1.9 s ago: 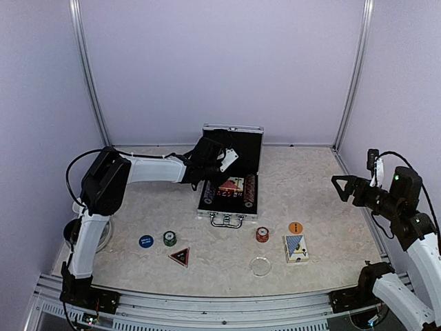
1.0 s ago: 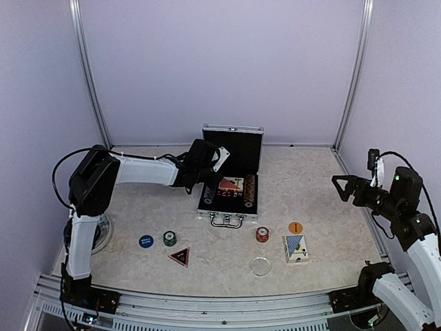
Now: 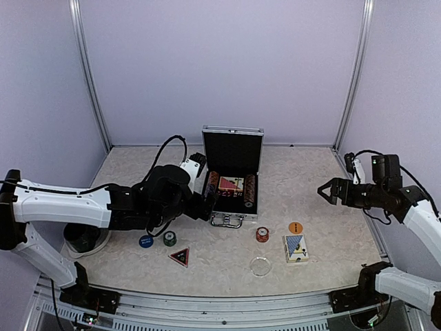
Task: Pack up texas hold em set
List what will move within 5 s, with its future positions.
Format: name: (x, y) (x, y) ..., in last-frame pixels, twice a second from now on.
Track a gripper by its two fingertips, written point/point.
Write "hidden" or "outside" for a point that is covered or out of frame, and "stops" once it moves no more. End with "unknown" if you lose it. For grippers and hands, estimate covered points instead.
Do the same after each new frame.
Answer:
blue card deck: (296, 248) (296, 248) (296, 248) (295, 247) (289, 226) (283, 206) (250, 187) (225, 191) (218, 195) (219, 195) (226, 196)
robot's left gripper: (188, 183)/(218, 196) (185, 186)/(213, 199) (182, 191)/(210, 204) (182, 193)/(210, 205) (183, 196)/(211, 208) (184, 196)/(211, 208) (185, 199)/(213, 210) (181, 198)/(210, 206) (178, 199)/(207, 207) (180, 202)/(208, 210) (182, 205)/(210, 213)
robot's right gripper: (319, 190)/(338, 194) (299, 208)/(323, 204) (288, 230)/(314, 224) (280, 243)/(305, 237) (284, 247)/(300, 241) (277, 211)/(294, 205) (243, 185)/(257, 173) (216, 197)/(226, 182) (210, 200)/(216, 185) (214, 203)/(219, 188) (220, 204)/(225, 188)

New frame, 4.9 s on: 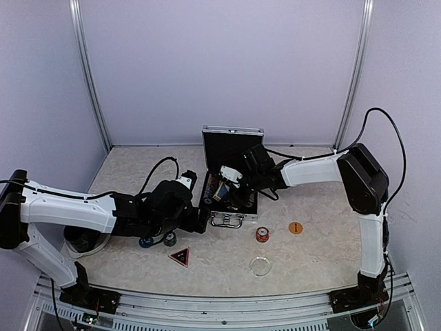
robot's left gripper: (182, 205)/(210, 213) (184, 205)/(213, 214) (207, 186)/(234, 194) (218, 194)/(240, 203) (221, 195)/(238, 202) (215, 193)/(232, 199) (207, 189)/(224, 194) (197, 189)/(217, 194) (180, 185)/(203, 187) (184, 192)/(206, 192) (188, 198)/(209, 198)
robot's right gripper: (220, 203)/(225, 189) (222, 204)/(231, 183) (256, 185)/(276, 169) (277, 196)/(300, 188) (277, 197)/(300, 189) (277, 198)/(299, 191) (277, 198)/(300, 192) (279, 199)/(302, 192) (278, 202)/(301, 195) (276, 205)/(299, 197) (272, 208)/(295, 201)

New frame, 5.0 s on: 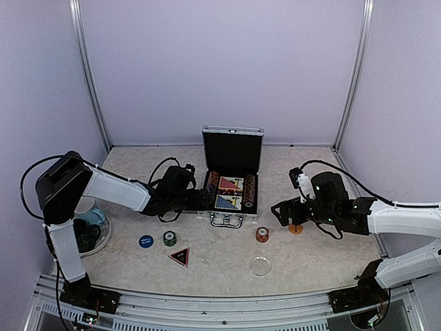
robot's left gripper: (188, 198)/(210, 199) (190, 203)/(211, 202) (189, 202)/(211, 202) (194, 205)/(216, 206) (199, 208)/(219, 208) (205, 211)/(225, 213) (196, 189)/(220, 191) (179, 181)/(206, 183) (172, 190)/(199, 193) stops
robot's right gripper: (272, 209)/(294, 201) (264, 219)/(287, 210) (267, 204)/(290, 196) (273, 200)/(296, 193) (276, 199)/(299, 192) (276, 209)/(299, 201) (270, 219)/(293, 209) (258, 232)/(281, 218) (251, 242)/(272, 225) (254, 248)/(271, 231) (255, 246)/(269, 234)

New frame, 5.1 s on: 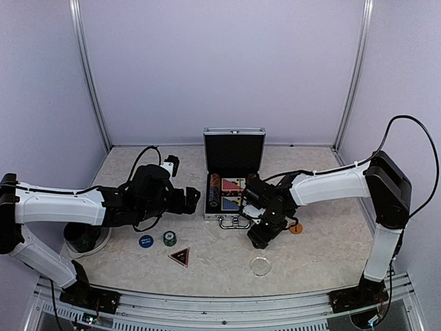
robot's left gripper: (173, 191)/(199, 195) (173, 191)/(199, 195) (173, 191)/(200, 194) (177, 194)/(203, 197) (194, 207)/(217, 212) (217, 223)/(234, 227) (227, 230)/(242, 232) (233, 231)/(246, 230) (234, 234)/(247, 232) (235, 239)/(247, 234) (234, 233)/(243, 225)
robot's right gripper: (255, 246)/(268, 234) (257, 243)/(264, 236) (257, 242)/(264, 236) (254, 231)/(262, 224) (253, 226)/(261, 219) (252, 228)/(259, 220) (251, 234)/(257, 226) (248, 240)/(253, 231) (248, 242)/(253, 233) (248, 246)/(253, 236) (245, 242)/(249, 232)

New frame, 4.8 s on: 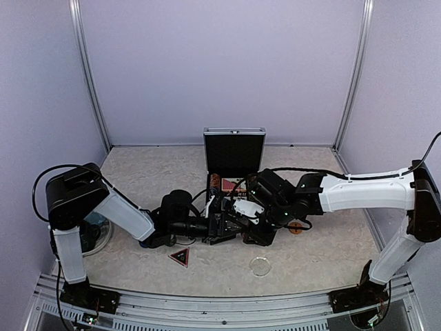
stack of red poker chips: (247, 234) (245, 233) (245, 235) (244, 237) (244, 237) (243, 237) (242, 236) (244, 238) (241, 236) (236, 230) (230, 223)
robot's left gripper: (235, 235)/(245, 228) (233, 232)/(242, 223) (237, 239)/(246, 230) (239, 238)/(248, 229) (245, 237)/(250, 230) (248, 235)/(250, 231) (249, 235)/(251, 232) (250, 237)/(252, 235) (243, 234)/(247, 234) (239, 229)/(243, 230) (227, 211)/(232, 213)
robot's right gripper: (245, 241)/(250, 231) (245, 242)/(250, 232) (244, 242)/(249, 232) (243, 244)/(248, 234) (243, 244)/(248, 235) (243, 244)/(248, 234) (244, 245)/(250, 231) (243, 240)/(254, 213) (246, 232)/(260, 206) (251, 219)/(269, 196) (255, 217)/(276, 197)

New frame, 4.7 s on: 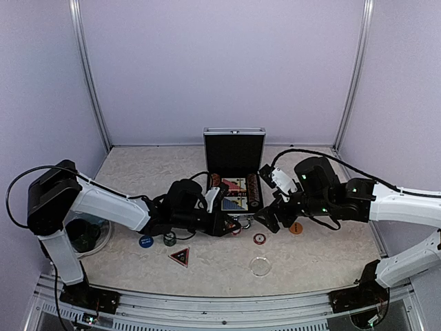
stack of red poker chips: (234, 227) (227, 219) (219, 211) (214, 205) stops
robot's left gripper: (234, 224)/(238, 226) (224, 201)/(229, 205) (217, 194)/(220, 199) (215, 202)/(218, 206) (217, 200)/(220, 204) (212, 194)/(219, 204) (201, 178)/(217, 193) (204, 187)/(222, 204) (200, 191)/(218, 208) stops
robot's right gripper: (255, 216)/(274, 195) (256, 217)/(276, 197) (257, 218)/(277, 198) (256, 220)/(277, 199) (255, 222)/(275, 201) (254, 221)/(274, 200) (253, 219)/(273, 199) (252, 220)/(272, 200) (254, 226)/(275, 207) (255, 238)/(275, 219) (254, 236)/(275, 218)

